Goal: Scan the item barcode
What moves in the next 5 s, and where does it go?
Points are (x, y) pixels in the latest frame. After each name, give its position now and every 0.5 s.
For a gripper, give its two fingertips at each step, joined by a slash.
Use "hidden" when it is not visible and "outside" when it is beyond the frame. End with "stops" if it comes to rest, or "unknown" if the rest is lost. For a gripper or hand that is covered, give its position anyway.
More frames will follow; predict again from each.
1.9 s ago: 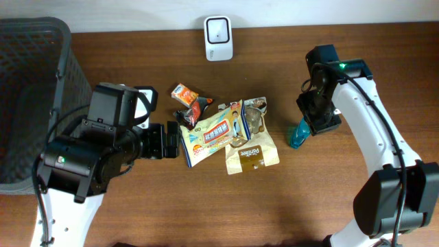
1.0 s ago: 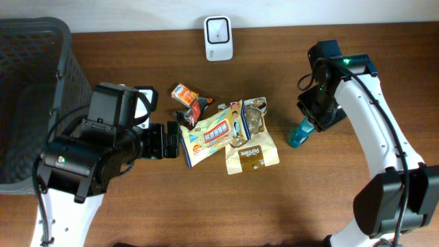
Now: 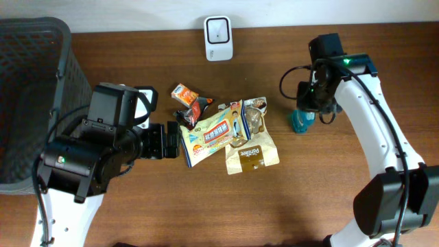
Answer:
teal mouthwash bottle: (303, 117) (301, 114) (298, 112) (298, 112) (298, 112) (298, 113) (298, 113) (298, 113) hidden (298, 113) (295, 113)
robot's right gripper: (305, 106)/(310, 106) (291, 102)/(294, 99) (299, 106)/(301, 102) (291, 117)/(310, 91) (292, 65)/(329, 51) (294, 118)/(330, 121) (316, 146)/(354, 160) (284, 140)/(319, 148) (280, 107)/(310, 116) (299, 100)/(325, 111) (288, 97)/(312, 106)

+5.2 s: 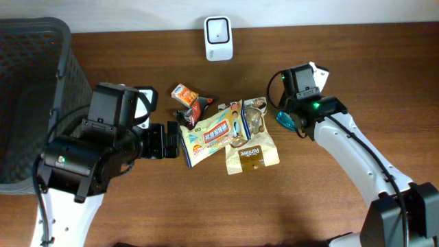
teal mouthwash bottle: (294, 113) (294, 113) (295, 113) (298, 111) (302, 107) (301, 105) (299, 105) (298, 105) stops
robot's right gripper: (290, 96)/(308, 102) (291, 95)/(306, 98) (294, 98)/(304, 100) (290, 91)/(298, 91) (300, 93)/(306, 92) (287, 98)/(316, 93) (299, 89)/(336, 94) (310, 120)/(350, 130) (291, 123)/(323, 133) (281, 125)/(311, 132) (284, 111)/(316, 117)

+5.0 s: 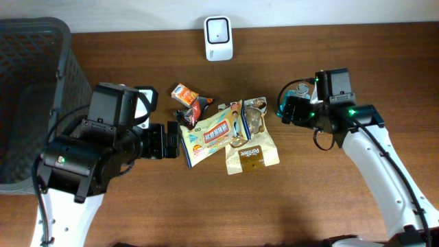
teal mouthwash bottle: (296, 102) (294, 103) (293, 104) (293, 105) (293, 105) (294, 105) (295, 106) (297, 106) (289, 87) (262, 69) (240, 69)
robot's right gripper: (284, 111)/(316, 117) (294, 96)/(316, 102) (288, 91)/(311, 96) (290, 88)/(311, 92) (294, 91)/(310, 95) (296, 90)/(308, 93) (297, 94)/(309, 97) (298, 95)/(307, 96) (291, 78)/(297, 79) (263, 55)/(269, 55) (237, 47)/(242, 48)

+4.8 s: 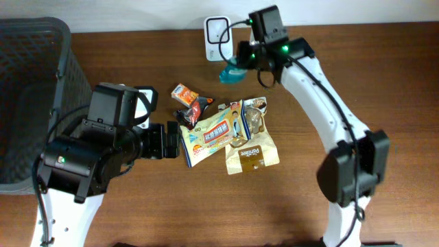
teal mouthwash bottle: (237, 68) (243, 69) (250, 71) (262, 71) (272, 71) hidden (273, 71) hidden hidden hidden hidden
robot's right gripper: (241, 56)/(247, 56) (240, 51)/(246, 51) (255, 60)/(260, 60) (265, 60)/(283, 59) (263, 53)/(297, 54) (257, 78)/(292, 85) (252, 75)/(282, 82) (260, 78)/(290, 82) (260, 69)/(290, 75) (260, 62)/(290, 69) (266, 62)/(295, 69)

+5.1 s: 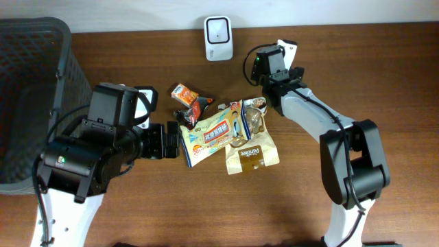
teal mouthwash bottle: hidden hidden hidden (255, 82) (245, 70) (228, 48) (216, 40) (206, 42) (209, 42) (221, 36) (231, 29)
robot's right gripper: (264, 64)/(294, 71) (263, 62)/(292, 68) (267, 63)/(290, 68) (257, 65)/(279, 68) (240, 64)/(259, 66) (230, 36)/(246, 44) (228, 31)/(234, 46) (219, 32)/(220, 49) (226, 34)/(226, 51) (239, 30)/(237, 46) (238, 24)/(237, 39)

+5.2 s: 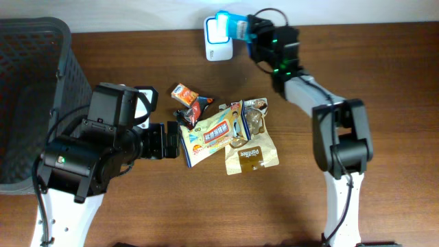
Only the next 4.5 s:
teal mouthwash bottle: (235, 27) (326, 53) (428, 102) hidden hidden hidden hidden hidden hidden hidden
yellow wipes pack with blue edges: (215, 134) (215, 134) (215, 134) (215, 134) (215, 134) (215, 134) (215, 134) (215, 134) (215, 135) (224, 141)
beige and brown pouch: (248, 137) (248, 137) (248, 137) (248, 137) (248, 137) (248, 137) (248, 137) (248, 137) (249, 137) (257, 142)
robot's right gripper: (255, 19)/(254, 34) (329, 31)/(336, 47) outside outside outside outside (404, 49)/(431, 74) (251, 95)/(277, 100) (233, 119)/(248, 119) (247, 135)/(247, 135)

